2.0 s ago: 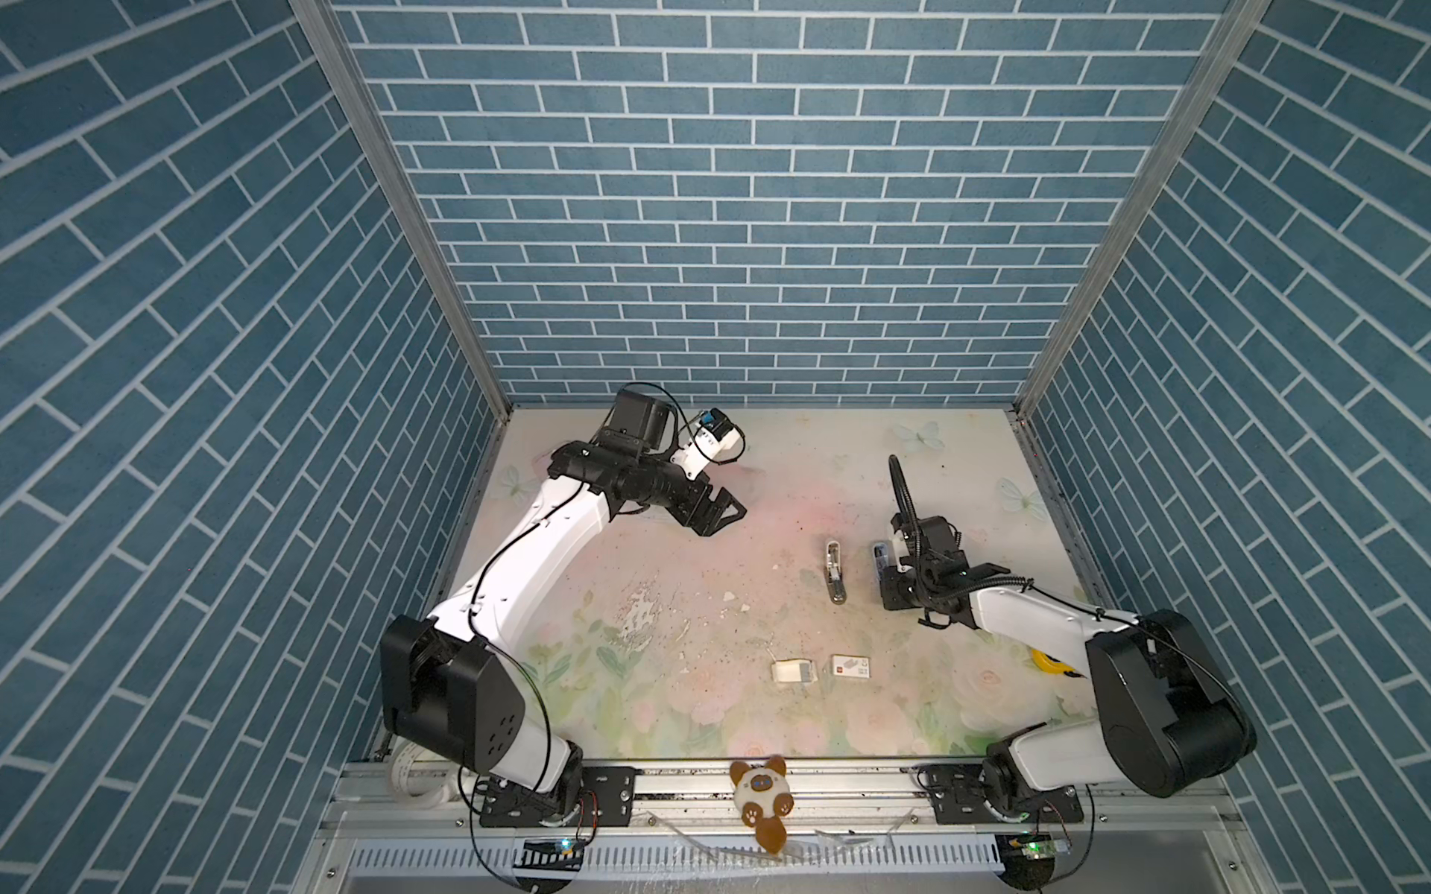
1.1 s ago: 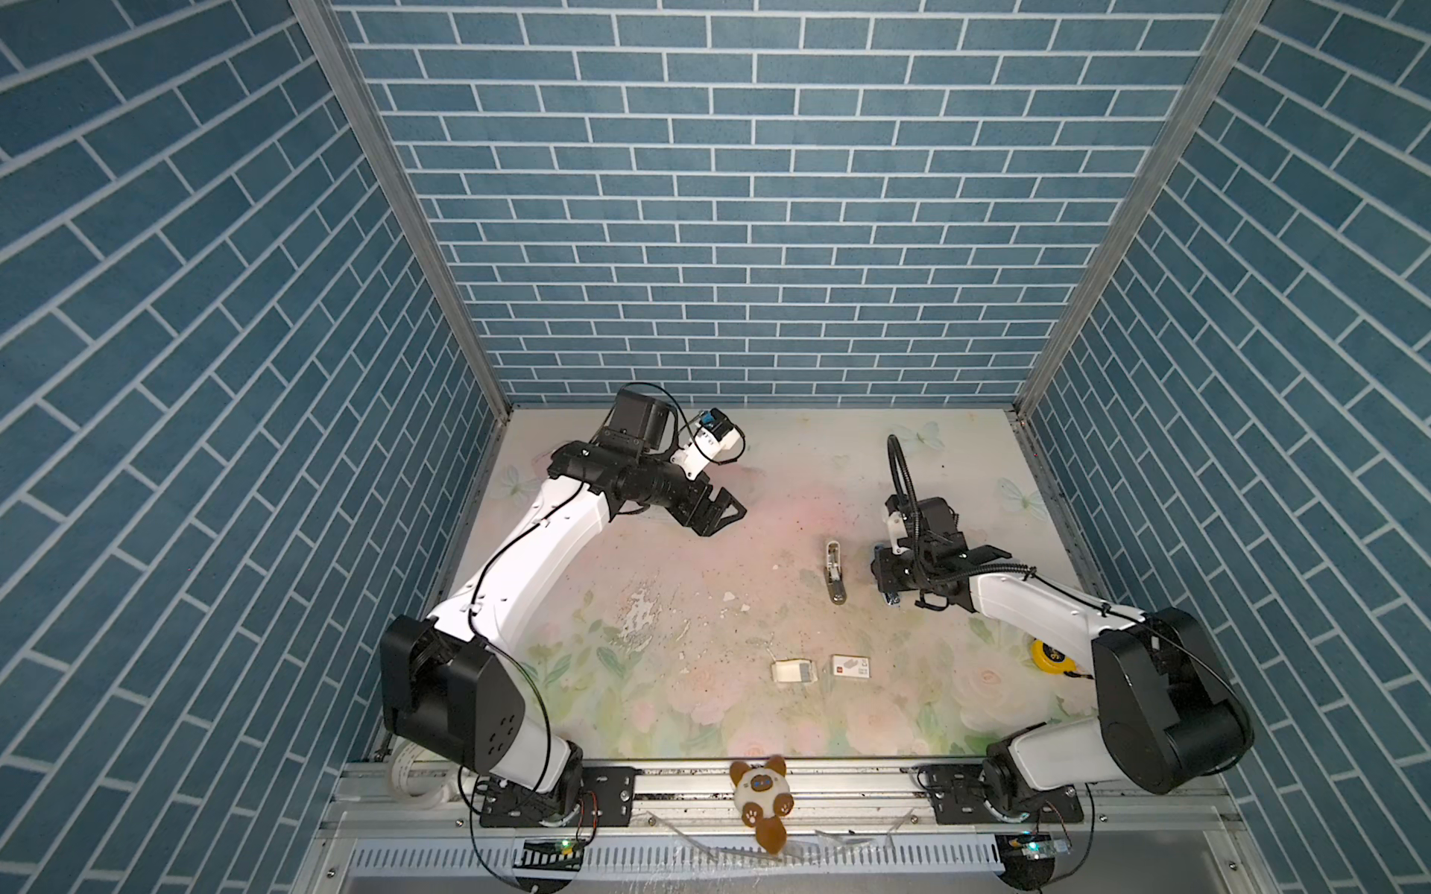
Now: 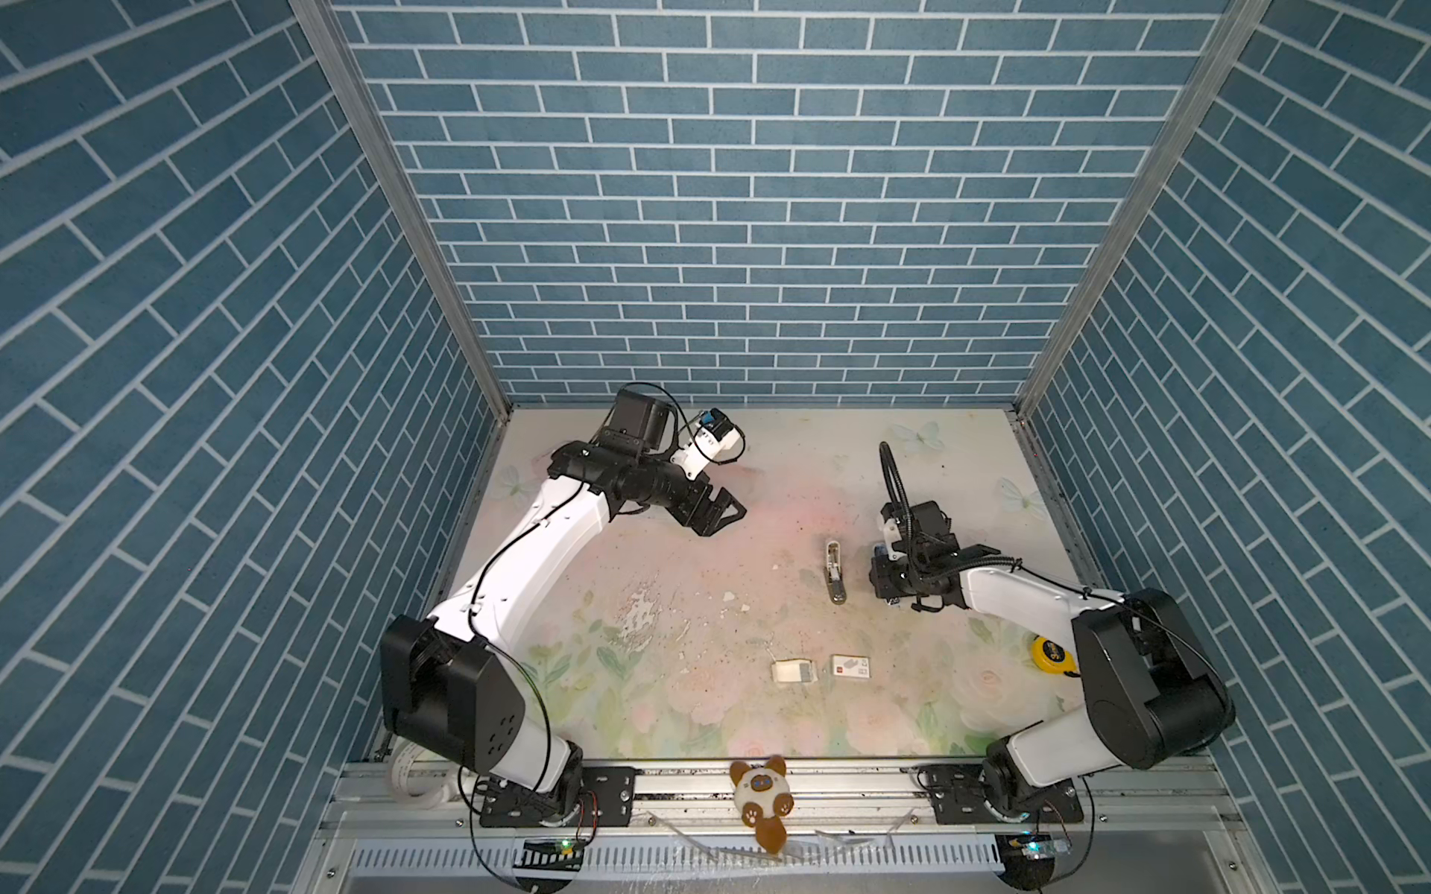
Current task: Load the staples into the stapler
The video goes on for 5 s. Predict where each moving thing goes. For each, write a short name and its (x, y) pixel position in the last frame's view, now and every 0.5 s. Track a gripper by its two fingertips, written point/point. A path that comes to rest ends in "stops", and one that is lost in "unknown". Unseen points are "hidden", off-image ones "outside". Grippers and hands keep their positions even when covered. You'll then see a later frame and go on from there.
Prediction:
robot's right gripper: (870, 577)/(883, 576) (873, 576)/(887, 575) (836, 598)/(848, 596) (792, 661)/(802, 659) (787, 668)/(797, 667) (790, 668)/(800, 667) (791, 669)/(801, 667) (794, 673)/(806, 670) (799, 674)/(811, 670) stops

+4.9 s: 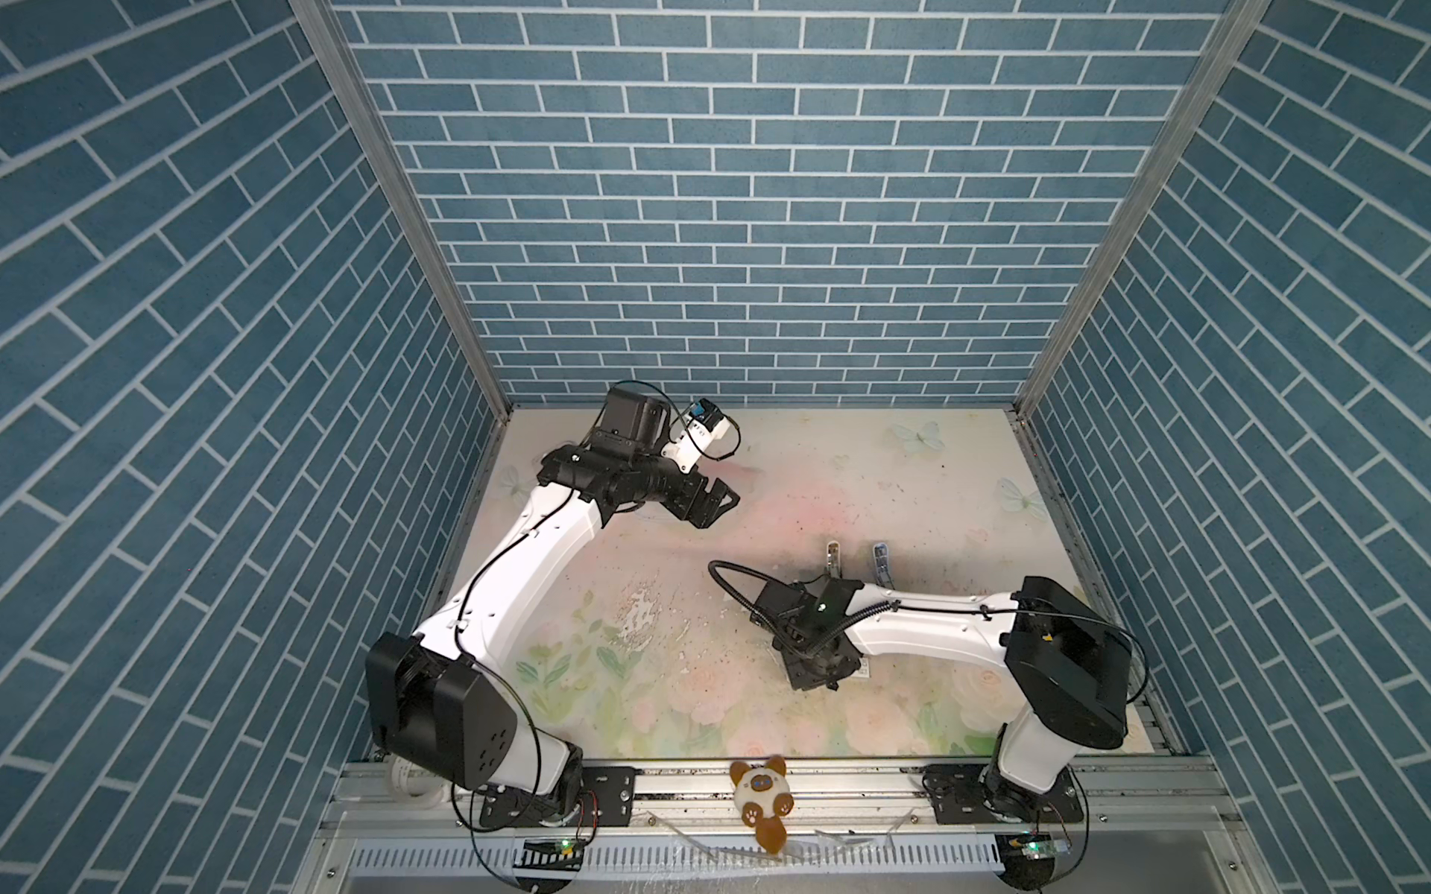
robot's right gripper: (805, 675)/(820, 670) (805, 675)/(820, 670) (792, 671)/(806, 665) (786, 668)/(799, 663) (782, 666)/(793, 661) (778, 668)/(790, 664) (783, 666)/(788, 664) (780, 656)/(786, 654) (777, 647)/(783, 646) (776, 632)/(781, 630) (810, 585)/(815, 583)

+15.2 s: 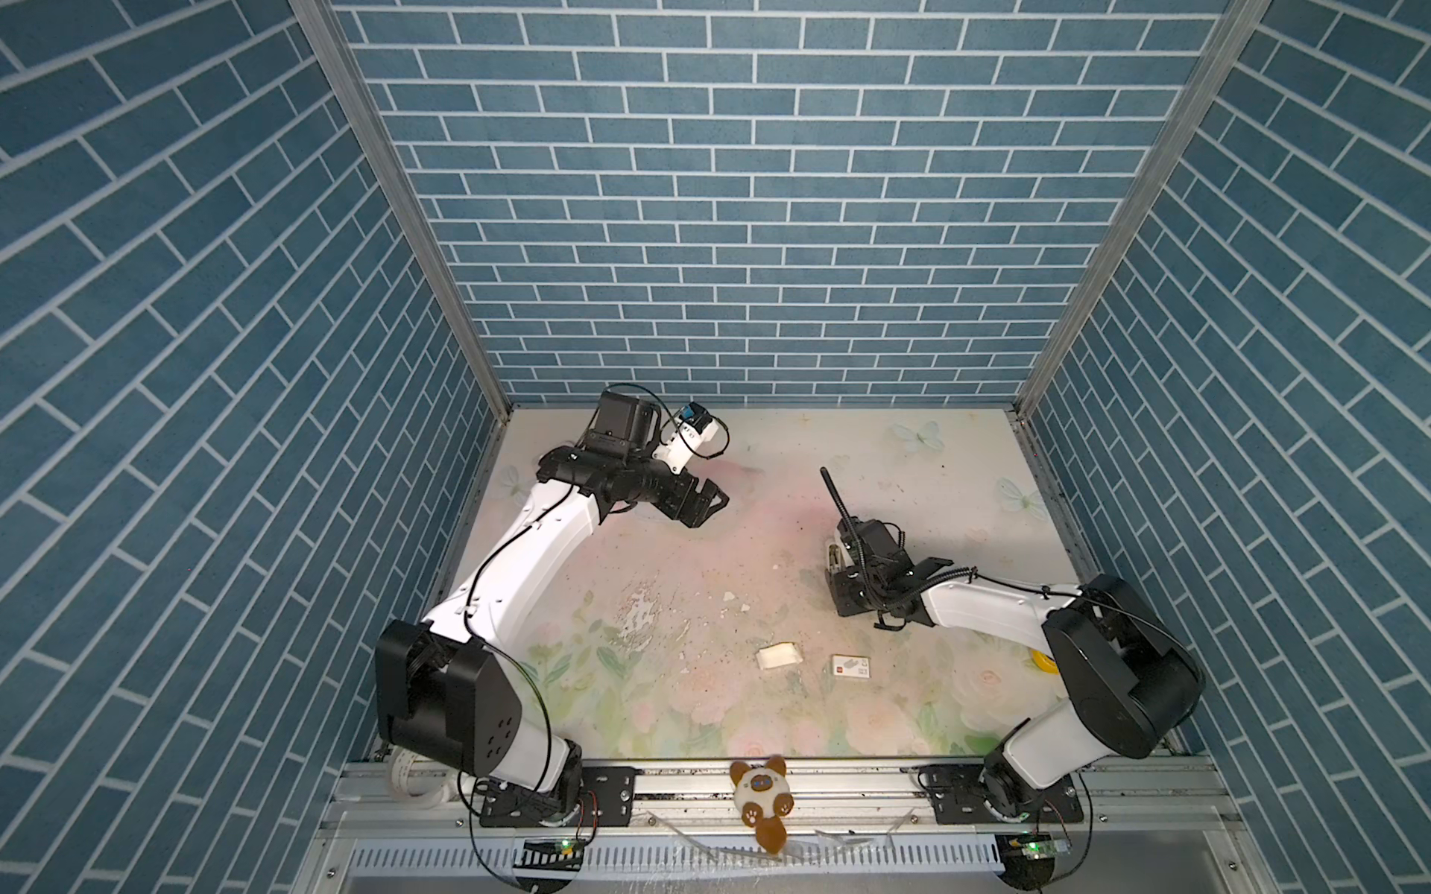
beige and gray stapler: (836, 572) (835, 572) (813, 575) (777, 580) (753, 585) stops
robot's left gripper: (686, 473)/(725, 500) (686, 473)/(725, 500) (676, 469)/(716, 496) (635, 444)/(680, 467) (600, 446)/(647, 468) (616, 460)/(656, 485) (622, 465)/(661, 484) (644, 477)/(677, 494) (645, 477)/(678, 494) (648, 477)/(680, 494) (657, 484)/(689, 505)
robot's right gripper: (834, 591)/(850, 588) (833, 583)/(843, 581) (825, 578)/(832, 576) (776, 592)/(782, 587) (752, 608)/(760, 598) (755, 610)/(767, 594) (792, 598)/(800, 594) (772, 614)/(777, 614) (764, 624)/(769, 624) (770, 615)/(775, 615) (772, 600)/(778, 600)

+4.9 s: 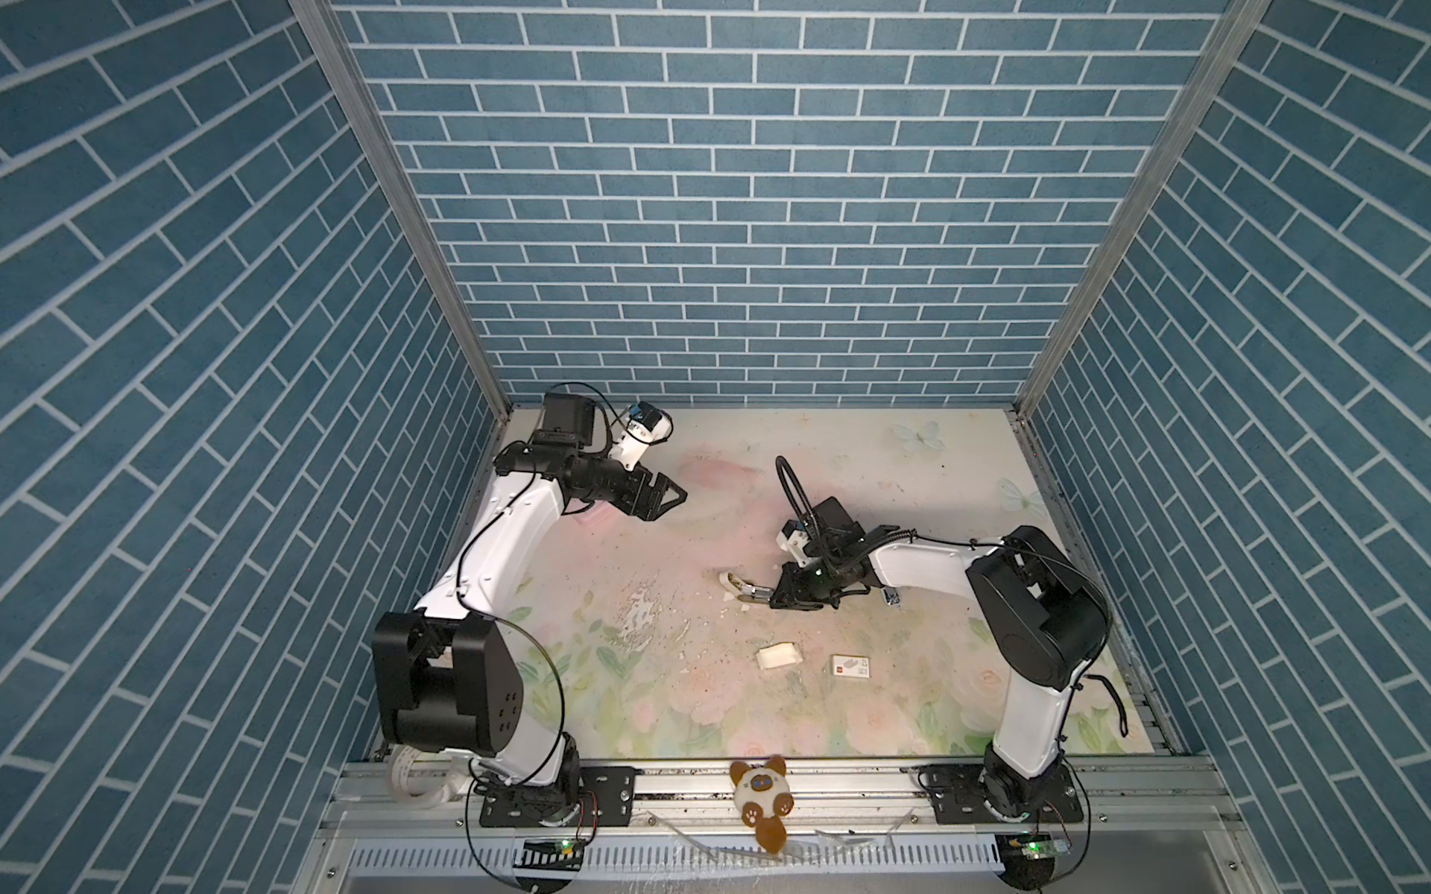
robot's left gripper: (653, 478)/(685, 497) (664, 505)/(692, 531) (680, 544)/(700, 571) (691, 551)/(705, 571) (697, 552)/(710, 573) (698, 552)/(710, 570) (700, 562)/(709, 579) (717, 579)/(722, 592) (724, 579)/(727, 588) (744, 589)/(746, 598) (744, 575)/(748, 583)

